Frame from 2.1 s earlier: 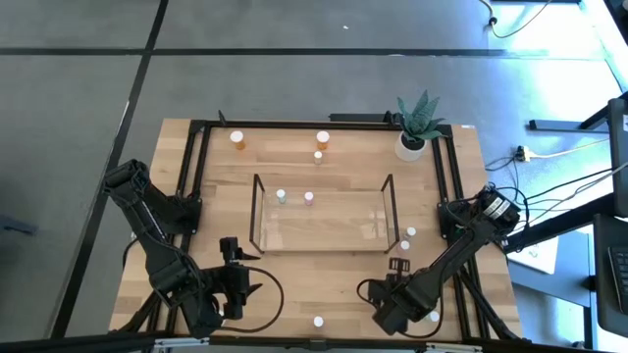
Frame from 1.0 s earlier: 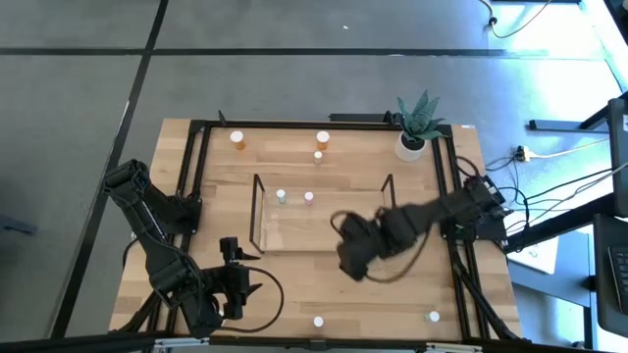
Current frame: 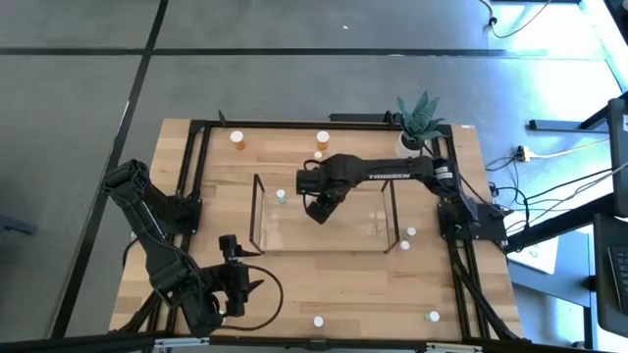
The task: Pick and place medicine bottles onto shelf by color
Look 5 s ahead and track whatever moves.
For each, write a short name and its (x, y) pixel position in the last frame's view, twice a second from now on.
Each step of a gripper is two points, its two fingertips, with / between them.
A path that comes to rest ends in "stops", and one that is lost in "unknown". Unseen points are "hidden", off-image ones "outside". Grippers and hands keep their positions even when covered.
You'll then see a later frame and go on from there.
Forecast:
robot's left gripper: (261, 256)/(263, 280) (260, 256)/(263, 280) (260, 257)/(263, 280) (260, 257)/(263, 280) (260, 257)/(263, 280) (260, 257)/(263, 281) (258, 260)/(261, 284) (247, 272)/(248, 296) (225, 294)/(222, 319) (219, 310)/(212, 334) (220, 312)/(213, 335)
robot's right gripper: (329, 204)/(334, 198) (330, 203)/(335, 197) (331, 205)/(336, 199) (331, 206)/(336, 199) (329, 208)/(337, 197) (328, 204)/(338, 191) (326, 213)/(335, 198) (340, 264)/(346, 245) (342, 290)/(345, 269) stops

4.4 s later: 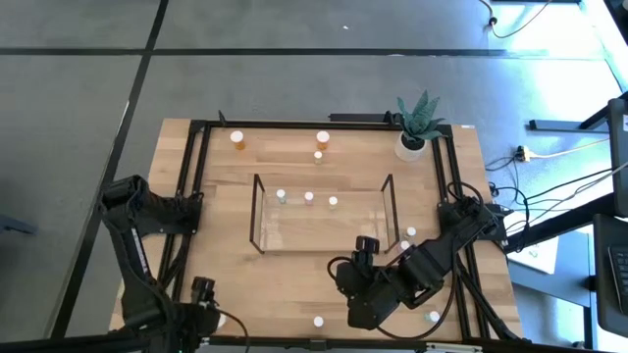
robot's left gripper: (218, 307)/(211, 331) (220, 312)/(213, 335) (222, 311)/(215, 334) (223, 311)/(216, 334) (224, 309)/(218, 330) (226, 307)/(221, 329) (226, 307)/(221, 329) (224, 310)/(220, 327) (225, 310)/(222, 325) (250, 305)/(246, 320) (285, 279)/(281, 293)
robot's right gripper: (341, 291)/(343, 269) (339, 287)/(342, 266) (339, 287)/(341, 266) (338, 288)/(340, 267) (338, 288)/(340, 267) (338, 288)/(340, 267) (338, 288)/(340, 267) (337, 288)/(340, 267) (337, 286)/(339, 265) (341, 287)/(343, 266) (353, 284)/(356, 263)

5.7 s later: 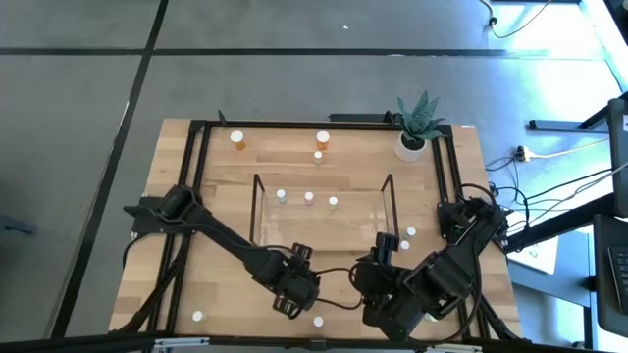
robot's left gripper: (306, 273)/(301, 286) (306, 276)/(301, 289) (306, 275)/(301, 288) (307, 273)/(301, 290) (307, 268)/(300, 290) (282, 257)/(278, 281) (248, 271)/(248, 296) (238, 280)/(238, 305) stops
robot's right gripper: (354, 283)/(358, 261) (353, 285)/(355, 263) (343, 294)/(346, 272) (338, 299)/(341, 276) (337, 300)/(341, 277) (336, 300)/(339, 277) (334, 303)/(334, 279) (311, 290)/(314, 270) (303, 294)/(304, 276) (300, 289)/(297, 271) (300, 290)/(297, 272)

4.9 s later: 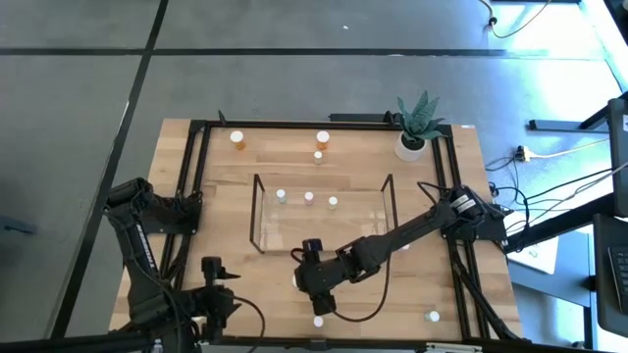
robot's right gripper: (300, 290)/(297, 272) (300, 290)/(297, 272) (299, 288)/(296, 269) (299, 286)/(297, 263) (301, 289)/(297, 267) (301, 290)/(298, 268) (294, 291)/(302, 270) (292, 287)/(302, 267) (292, 293)/(301, 272) (306, 313)/(314, 291) (322, 338)/(324, 313)

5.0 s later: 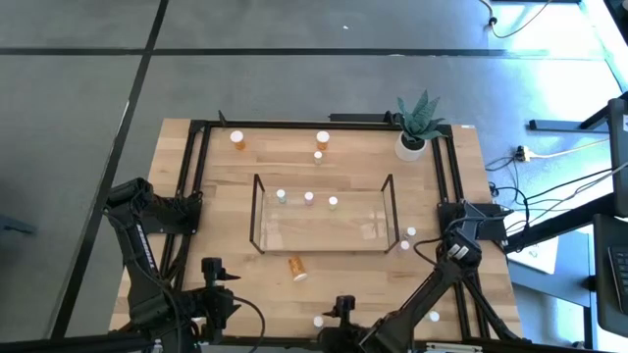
robot's right gripper: (322, 338)/(324, 313) (318, 332)/(319, 308) (316, 330)/(317, 306) (316, 330)/(317, 308) (316, 327)/(317, 311) (317, 325)/(317, 313) (318, 322)/(318, 312) (346, 306)/(350, 297) (369, 304)/(374, 297) (366, 298)/(372, 291) (364, 297)/(370, 290)

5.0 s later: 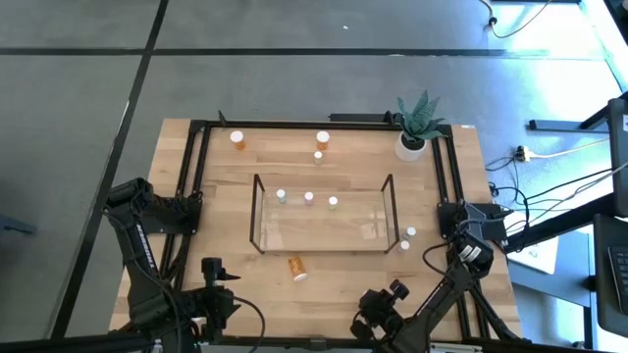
robot's right gripper: (364, 297)/(370, 290) (362, 298)/(371, 290) (356, 299)/(368, 287) (326, 300)/(335, 283) (301, 298)/(308, 280) (297, 295)/(303, 278) (296, 293)/(303, 274) (292, 293)/(301, 270) (291, 286)/(301, 264) stops

